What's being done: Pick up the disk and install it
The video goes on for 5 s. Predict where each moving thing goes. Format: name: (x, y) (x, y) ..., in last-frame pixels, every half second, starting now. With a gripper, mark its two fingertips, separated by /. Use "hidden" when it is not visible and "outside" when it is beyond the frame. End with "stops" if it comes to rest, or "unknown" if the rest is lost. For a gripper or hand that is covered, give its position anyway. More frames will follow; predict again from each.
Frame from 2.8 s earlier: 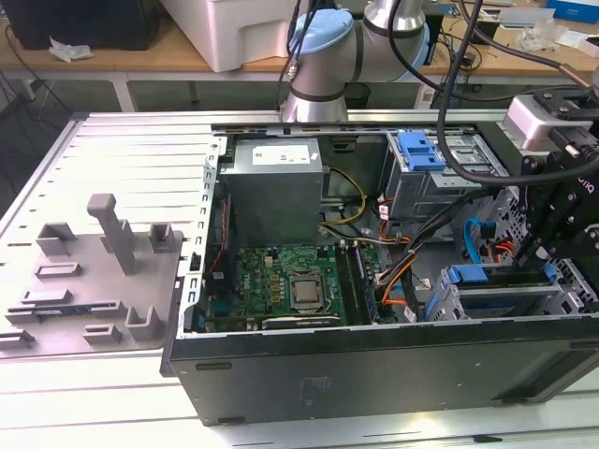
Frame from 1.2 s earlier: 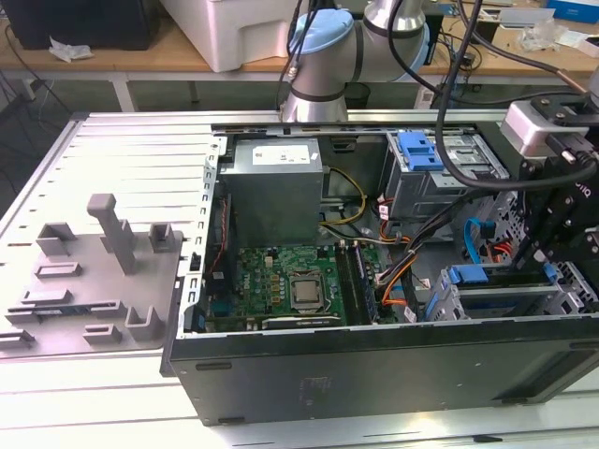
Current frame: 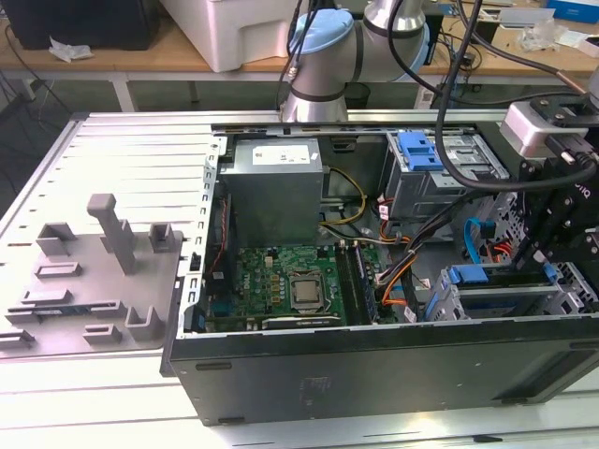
gripper: (523, 261)/(527, 266) (523, 261)/(526, 266) (523, 261)/(526, 266) (523, 261)/(526, 266) (519, 254)/(531, 273) (522, 250)/(535, 269) (528, 242)/(541, 262) (533, 235)/(546, 255) stops

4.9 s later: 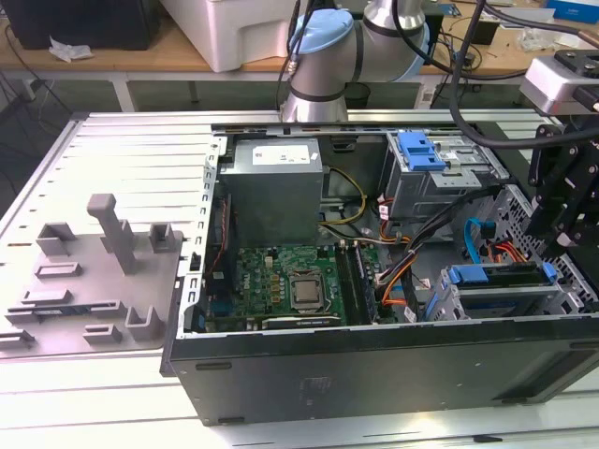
gripper: (534, 233)/(548, 253) (533, 232)/(547, 251) (525, 219)/(538, 237) (523, 218)/(536, 235) (513, 213)/(526, 229) (502, 213)/(515, 229) (491, 215)/(504, 230) (486, 214)/(498, 229) stops

